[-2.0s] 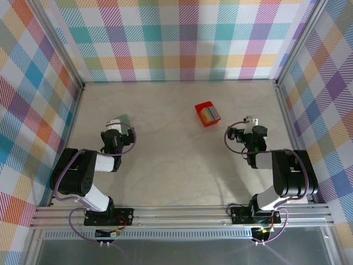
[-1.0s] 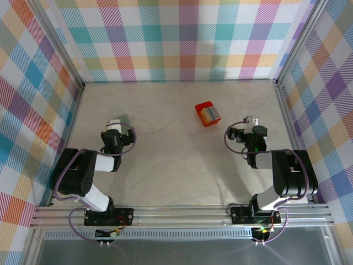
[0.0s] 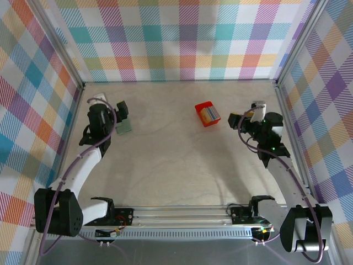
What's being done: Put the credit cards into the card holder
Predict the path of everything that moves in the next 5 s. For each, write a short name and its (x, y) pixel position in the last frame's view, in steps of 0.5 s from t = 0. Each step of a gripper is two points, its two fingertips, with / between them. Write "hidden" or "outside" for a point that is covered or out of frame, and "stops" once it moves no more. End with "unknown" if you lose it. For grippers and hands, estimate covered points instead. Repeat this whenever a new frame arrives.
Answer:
green card holder wallet: (122, 124) (122, 124) (123, 125) (126, 128) (149, 136) (172, 145) (176, 148) (177, 149) (182, 147) (188, 145) (188, 146)
robot's left gripper: (99, 109)/(119, 104) (106, 117)/(122, 111) (113, 118)/(122, 114) (118, 126)/(127, 121) (141, 136)/(149, 131) (167, 144)/(175, 140) (162, 136)/(170, 131) (143, 144)/(152, 138) (141, 146)/(151, 141) (143, 146)/(152, 140) (144, 145)/(153, 139)
robot's right gripper: (231, 114)/(245, 113) (204, 128)/(213, 126) (199, 131)/(208, 129) (199, 132)/(208, 129) (201, 135)/(210, 132) (202, 138)/(211, 136) (192, 147)/(199, 144) (175, 156)/(175, 156) (177, 157)/(177, 157) (198, 144)/(198, 144) (181, 132)/(181, 132)

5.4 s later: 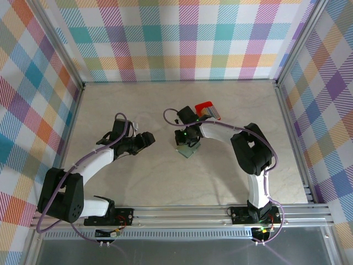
green card holder wallet: (189, 147) (191, 148) (192, 149) (193, 151) (189, 156) (186, 162) stops
robot's left gripper: (144, 146)/(153, 140) (149, 146)/(158, 140) (159, 149)/(167, 143) (156, 150)/(165, 145) (154, 153)/(163, 147) (156, 153)/(165, 148) (163, 150)/(173, 144) (163, 153)/(173, 147) (162, 158)/(171, 152) stops
robot's right gripper: (180, 142)/(180, 142) (190, 154)/(190, 153) (192, 145)/(202, 143) (186, 141)/(196, 139) (179, 151)/(188, 148) (191, 140)/(202, 140) (199, 148)/(209, 147) (196, 156)/(205, 156) (186, 158)/(193, 157) (187, 162)/(193, 161) (185, 159)/(192, 158)

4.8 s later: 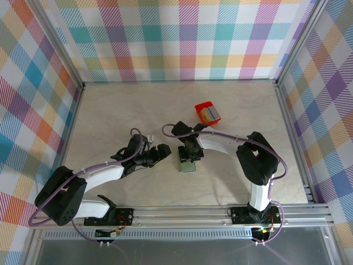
robot's left gripper: (162, 157)/(171, 152) (161, 158)/(171, 153) (161, 159)/(171, 153) (162, 159)/(171, 153) (167, 157)/(170, 154) (181, 161)/(181, 161) (180, 162)/(180, 162) (180, 161)/(180, 161) (178, 156)/(180, 155) (173, 155)/(176, 153) (171, 157)/(175, 155)
robot's right gripper: (185, 161)/(192, 159) (185, 160)/(192, 158) (185, 160)/(192, 159) (186, 160)/(188, 159) (186, 159)/(186, 159) (185, 160)/(185, 160) (187, 159)/(187, 159) (206, 161)/(206, 161) (207, 162)/(207, 162) (206, 162)/(206, 161) (204, 161)/(207, 160)

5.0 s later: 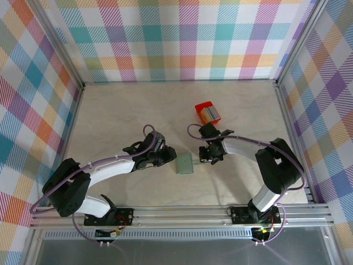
robot's left gripper: (171, 157)/(175, 155) (169, 154)/(173, 153) (166, 156)/(173, 154) (167, 160)/(175, 157) (169, 164)/(175, 162) (172, 163)/(177, 161) (172, 164)/(177, 162) (172, 165)/(177, 163) (174, 166)/(178, 164) stops
robot's right gripper: (204, 160)/(207, 160) (199, 151)/(204, 151) (188, 154)/(193, 154) (190, 159)/(195, 159) (189, 160)/(194, 160) (189, 161)/(193, 161) (189, 161)/(193, 161) stops

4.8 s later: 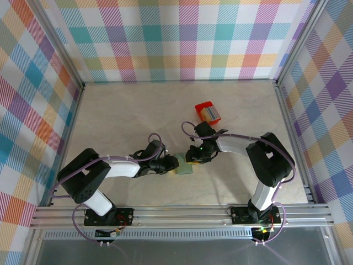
robot's left gripper: (175, 166)/(178, 164) (175, 166)/(178, 164) (175, 166)/(178, 164) (175, 166)/(179, 165) (176, 163)/(180, 161) (176, 165)/(179, 164) (177, 165)/(179, 164) (173, 162)/(176, 161) (161, 167)/(164, 166) (154, 169)/(158, 168) (154, 171)/(158, 169)
robot's right gripper: (188, 162)/(191, 163) (188, 161)/(190, 161) (187, 162)/(189, 162) (188, 162)/(188, 162) (193, 160)/(193, 160) (187, 159)/(191, 159) (181, 158)/(185, 159) (177, 160)/(181, 161) (171, 161)/(177, 161) (169, 162)/(175, 163) (167, 162)/(175, 163)

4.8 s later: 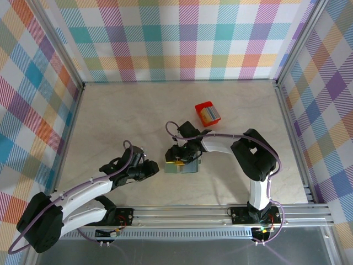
robot's left gripper: (154, 170)/(158, 168) (155, 171)/(158, 169) (158, 167)/(162, 165) (162, 164)/(167, 162) (165, 165)/(170, 162) (169, 165)/(171, 164) (169, 166)/(169, 165) stops
robot's right gripper: (168, 162)/(175, 163) (167, 163)/(174, 163) (168, 158)/(174, 158) (169, 158)/(175, 158) (167, 157)/(173, 158) (167, 157)/(173, 158) (177, 154)/(183, 155) (189, 159)/(196, 160) (189, 160)/(197, 161) (186, 161)/(194, 161) (184, 160)/(191, 161)

